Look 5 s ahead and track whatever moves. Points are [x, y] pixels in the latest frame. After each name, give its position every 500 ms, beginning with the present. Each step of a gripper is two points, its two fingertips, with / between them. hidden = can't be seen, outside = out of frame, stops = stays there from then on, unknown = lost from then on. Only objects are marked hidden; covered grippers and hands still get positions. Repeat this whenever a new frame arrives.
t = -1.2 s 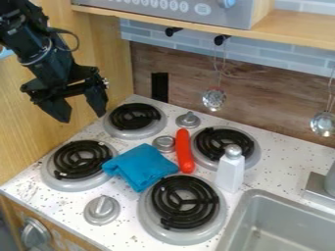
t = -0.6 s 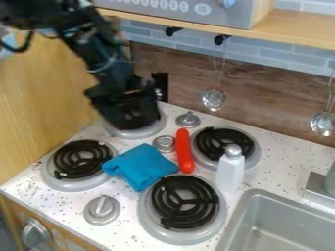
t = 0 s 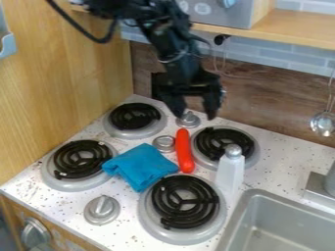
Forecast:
white salt shaker: [230, 169] [230, 169] [230, 169] [232, 169] [234, 170] [236, 170] [233, 171] [233, 168] [208, 133] [126, 127] [82, 145]
black robot gripper: [180, 117]/[211, 119] [205, 126]/[234, 134] [209, 137]/[238, 148] [209, 146]/[239, 157] [213, 153]/[243, 165] [218, 160]/[248, 172] [219, 167]/[246, 177] [220, 167]/[243, 173] [193, 135]/[217, 137] [109, 131]/[134, 129] [64, 148]/[90, 147]

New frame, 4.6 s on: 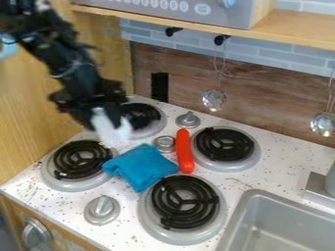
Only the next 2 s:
white salt shaker: [109, 126] [81, 150] [72, 173] [68, 187] [66, 189]
black robot gripper: [93, 130]/[118, 127] [63, 153]/[88, 152] [55, 177]/[80, 176] [51, 189]/[75, 189] [47, 192]/[74, 193]

